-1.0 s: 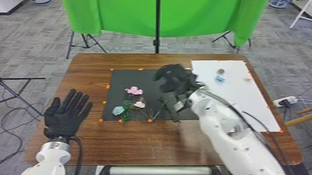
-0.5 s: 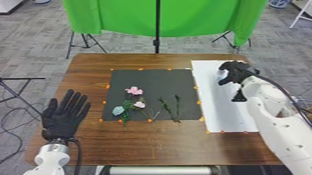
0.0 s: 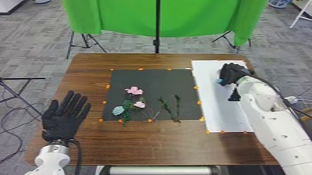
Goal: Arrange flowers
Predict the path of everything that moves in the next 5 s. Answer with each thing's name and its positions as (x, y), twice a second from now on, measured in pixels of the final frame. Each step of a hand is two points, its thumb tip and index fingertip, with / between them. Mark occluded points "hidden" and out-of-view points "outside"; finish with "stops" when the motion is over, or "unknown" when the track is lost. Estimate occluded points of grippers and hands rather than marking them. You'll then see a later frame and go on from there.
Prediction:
blue flower with yellow centre: (221, 80) (206, 81) (153, 95) (152, 104) (153, 107) (156, 110) (157, 114) stops
peach flower bud: hidden (248, 78) (248, 78) (248, 78) (248, 78) (248, 78) (248, 78) (248, 78) hidden hidden (194, 74)
left hand: (55, 101)/(71, 91) (55, 101)/(71, 92) (60, 98)/(76, 90) (60, 96)/(76, 88) (59, 96)/(76, 88) (58, 98)/(75, 89) (56, 100)/(72, 90) (55, 101)/(71, 91) (55, 101)/(71, 91) (58, 100)/(75, 91) (59, 101)/(76, 91)
right hand: (222, 84)/(221, 78) (208, 83)/(207, 78) (158, 98)/(154, 91) (156, 106)/(152, 100) (158, 107)/(153, 100) (172, 99)/(169, 87) (238, 71)/(239, 56) (255, 78)/(255, 67) (248, 86)/(246, 80) (241, 85)/(237, 81) (198, 76)/(194, 71)

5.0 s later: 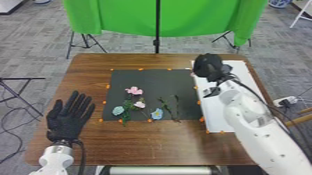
peach flower bud: (194, 74) (169, 96) (168, 102) stops
small grey flower: hidden (221, 71) (221, 71) (221, 71) hidden hidden hidden (200, 86) (188, 100) stops
left hand: (59, 101)/(76, 91) (60, 99)/(77, 90) (62, 97)/(79, 89) (62, 97)/(79, 89) (61, 98)/(77, 90) (61, 98)/(78, 90) (62, 98)/(79, 90) (63, 97)/(80, 88) (64, 93)/(81, 84) (62, 89)/(78, 81) (56, 87)/(72, 78)
right hand: (198, 76)/(194, 71) (173, 98)/(168, 92) (171, 104)/(167, 97) (172, 104)/(166, 93) (200, 77)/(200, 64) (208, 74)/(207, 64) (209, 79)/(207, 72) (203, 89)/(199, 83) (190, 102)/(187, 94) (188, 99)/(186, 85) (197, 91)/(197, 76)

